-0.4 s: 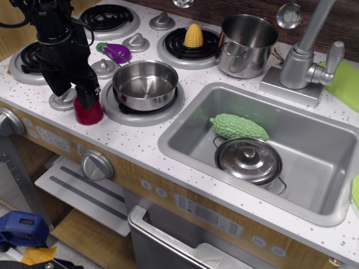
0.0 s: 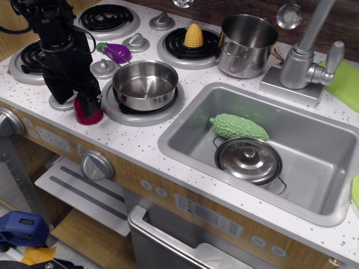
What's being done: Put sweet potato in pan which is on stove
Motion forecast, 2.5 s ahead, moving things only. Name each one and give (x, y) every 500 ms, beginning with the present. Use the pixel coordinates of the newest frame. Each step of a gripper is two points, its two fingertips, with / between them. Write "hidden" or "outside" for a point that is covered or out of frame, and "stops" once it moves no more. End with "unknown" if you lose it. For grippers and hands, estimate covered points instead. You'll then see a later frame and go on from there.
dark red sweet potato piece: (89, 109) (89, 109) (87, 105) (82, 95) (102, 82) (122, 71)
black robot gripper: (63, 101)/(91, 114) (71, 105)/(97, 116) (74, 103)/(98, 113) (69, 94)/(94, 104) (89, 80)/(114, 91) (110, 68)/(135, 80)

